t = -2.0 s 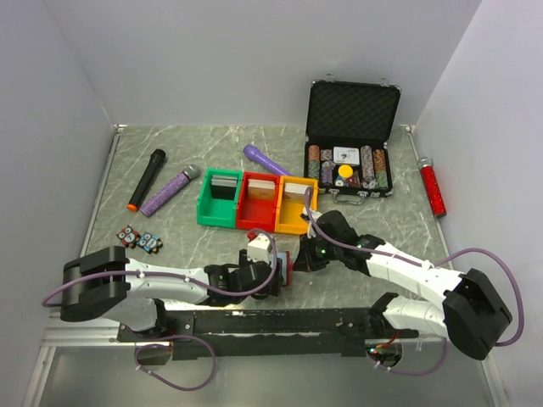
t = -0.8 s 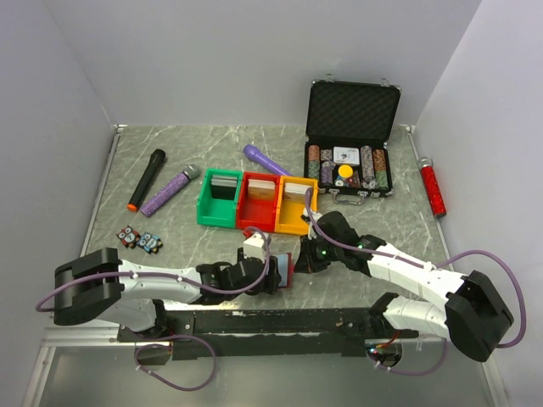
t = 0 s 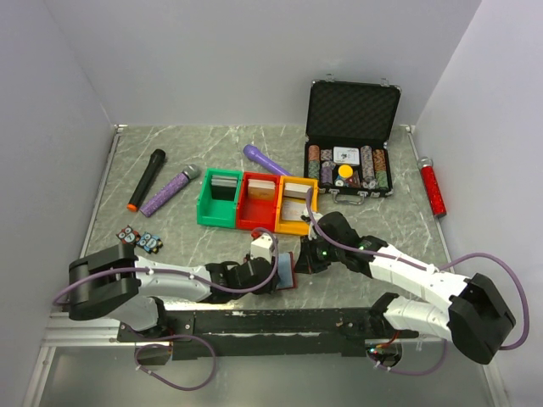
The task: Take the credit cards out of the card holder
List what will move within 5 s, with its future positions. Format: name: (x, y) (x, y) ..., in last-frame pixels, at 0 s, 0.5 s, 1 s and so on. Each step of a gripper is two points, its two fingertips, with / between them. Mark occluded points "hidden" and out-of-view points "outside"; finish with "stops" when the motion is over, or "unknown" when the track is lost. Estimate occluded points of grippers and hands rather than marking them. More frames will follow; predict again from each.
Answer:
red card holder: (278, 271) (277, 271) (275, 271) (276, 270) (277, 261) (276, 258) (279, 265) (279, 268) (279, 267) (276, 268) (271, 271)
robot's left gripper: (271, 275)/(279, 278) (264, 273)/(278, 277) (268, 272)/(284, 278) (273, 274)/(282, 278) (269, 273)/(272, 274) (260, 272)/(268, 274) (258, 268)/(273, 272) (263, 264)/(274, 267) (264, 266)/(264, 266) (259, 270)/(259, 270) (256, 276)/(256, 276)
robot's right gripper: (295, 270)/(295, 270) (295, 270)/(295, 270) (293, 269)/(293, 269) (294, 269)/(294, 269) (294, 270)/(294, 270) (295, 270)/(295, 270) (299, 276)/(303, 275) (292, 280)/(306, 279) (292, 279)/(306, 279) (287, 279)/(294, 280) (289, 281)/(289, 281)

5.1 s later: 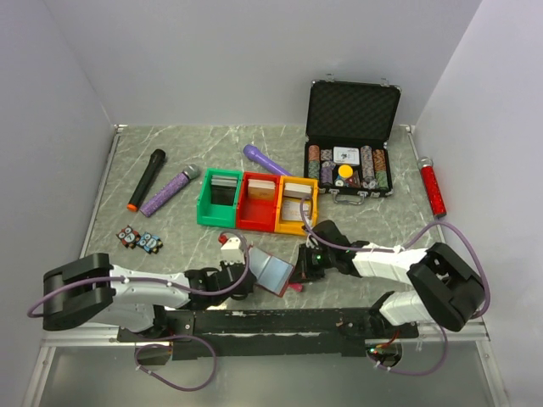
red card holder: (270, 271) (275, 257) (276, 266) (276, 272) (276, 272) (277, 268) (276, 267) (272, 272) stops
robot's left gripper: (255, 278)/(255, 278) (242, 262)/(261, 264) (247, 266)/(266, 271) (262, 265)/(280, 273) (271, 273)/(286, 282) (277, 274)/(279, 275) (269, 268)/(269, 268) (249, 267)/(249, 267) (247, 264)/(264, 269) (265, 273)/(280, 280) (270, 276)/(281, 282)
robot's right gripper: (290, 281)/(290, 281) (290, 262)/(290, 262) (296, 273)/(296, 273) (296, 280)/(296, 280) stops

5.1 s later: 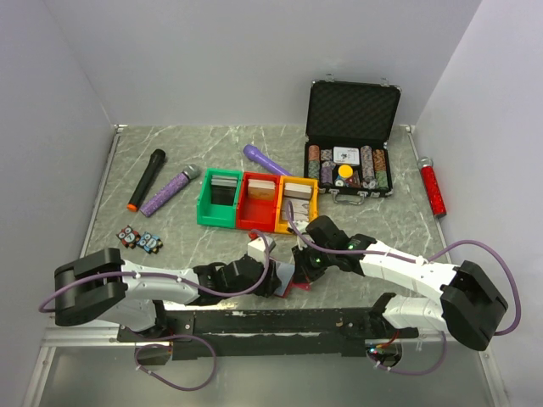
robot's left gripper: (270, 276)/(281, 282) (269, 275)/(282, 282) (270, 275)/(282, 282) (272, 279)/(281, 284) (273, 277)/(276, 278) (266, 269)/(270, 270) (244, 266)/(250, 267) (248, 259)/(260, 262) (254, 263)/(263, 266) (248, 268)/(253, 269) (241, 278)/(246, 278)
robot's right gripper: (294, 281)/(294, 281) (294, 281)/(294, 281) (294, 281)/(294, 281) (294, 281)/(294, 281) (293, 280)/(293, 280) (292, 279)/(292, 279) (294, 280)/(294, 280) (294, 281)/(294, 281) (294, 282)/(299, 279) (286, 265)/(293, 262) (274, 269)/(282, 266)

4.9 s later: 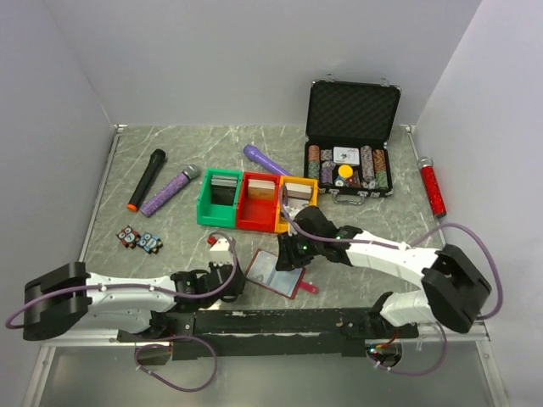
robot's left gripper: (242, 277)/(246, 277) (235, 273)/(244, 273) (230, 272)/(239, 271) (230, 272)/(240, 271) (253, 273)/(256, 274) (254, 277)/(254, 277) (246, 281)/(246, 281) (246, 281)/(246, 281) (249, 280)/(249, 280) stops
robot's right gripper: (276, 269)/(283, 266) (266, 268)/(275, 263) (256, 272)/(263, 266) (261, 277)/(270, 268) (264, 284)/(273, 277) (261, 280)/(268, 278) (260, 277)/(268, 277) (260, 277)/(267, 277) (264, 277)/(267, 277) stops

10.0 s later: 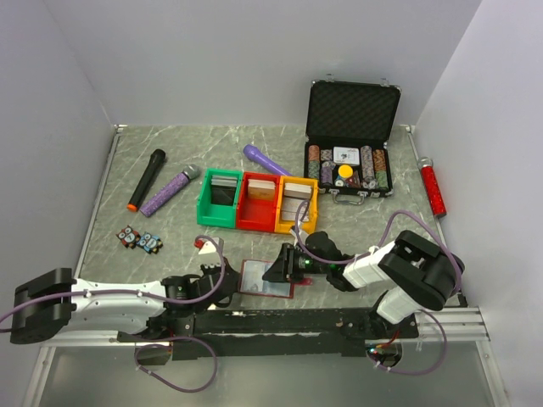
robot's left gripper: (239, 274)/(239, 274) (245, 273)/(245, 273) (249, 272)/(249, 272) stops

